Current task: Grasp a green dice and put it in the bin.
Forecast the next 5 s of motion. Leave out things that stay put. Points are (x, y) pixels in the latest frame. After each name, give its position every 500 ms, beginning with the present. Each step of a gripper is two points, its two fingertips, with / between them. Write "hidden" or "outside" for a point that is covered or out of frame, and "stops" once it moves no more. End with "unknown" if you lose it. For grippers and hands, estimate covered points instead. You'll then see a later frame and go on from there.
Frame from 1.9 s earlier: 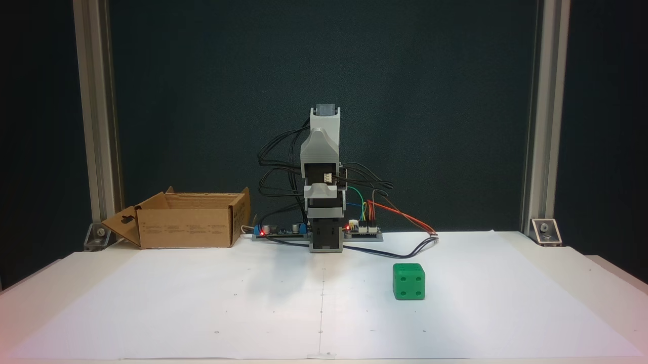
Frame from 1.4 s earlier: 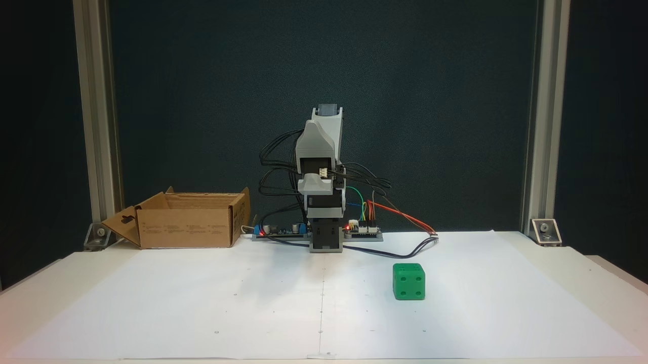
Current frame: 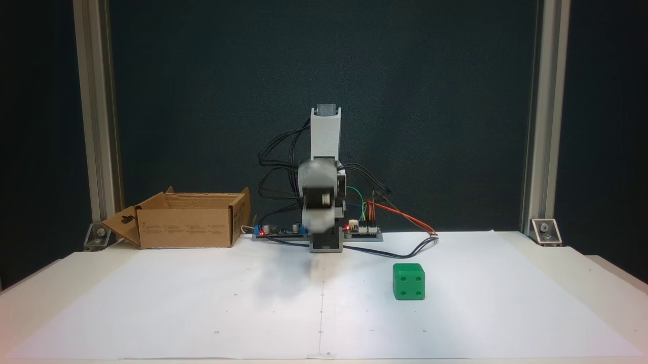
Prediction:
robot gripper: (315, 168)/(317, 224) (328, 135)/(329, 186) (379, 199)/(375, 201) (401, 204)/(392, 203) (413, 210)/(402, 206) (415, 221)/(406, 215) (417, 241)/(409, 232) (411, 256)/(405, 247) (409, 262)/(404, 253) (406, 275)/(402, 266) (406, 287)/(403, 277)

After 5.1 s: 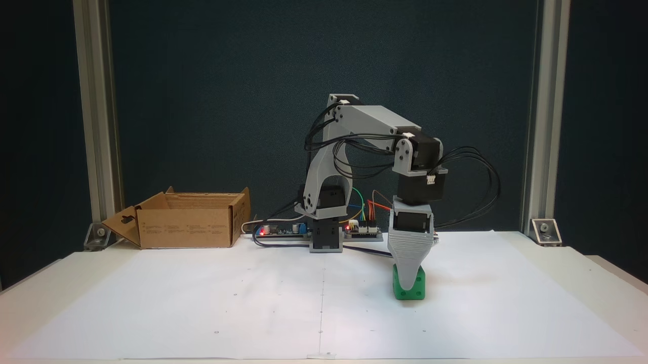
green dice: (409, 281) (409, 281) (409, 281) (409, 281) (408, 277) (401, 255) (324, 204) (223, 165) (191, 179) (197, 207) hidden
robot gripper: (406, 289)/(403, 279) (406, 291)/(403, 281) (408, 292)/(404, 281) (410, 294)/(405, 283) (408, 295)/(404, 283) (400, 272)/(398, 263) (313, 216)/(330, 216) (205, 168)/(235, 178) (173, 181)/(204, 187) (177, 199)/(211, 202) (154, 148)/(192, 171)

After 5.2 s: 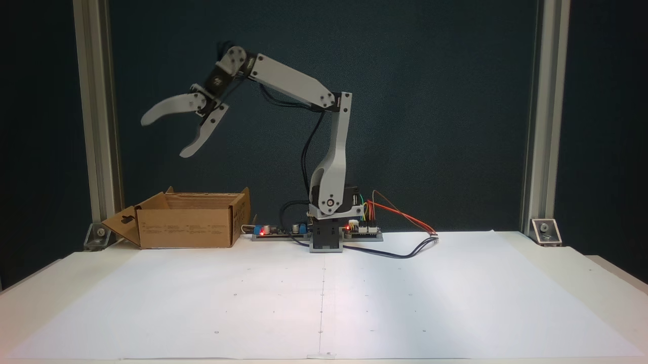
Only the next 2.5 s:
robot gripper: (143, 123)/(182, 156) (240, 150)/(265, 177) (324, 208)/(325, 216) (319, 154)/(320, 214) (319, 140)/(316, 201) (319, 125)/(313, 188)

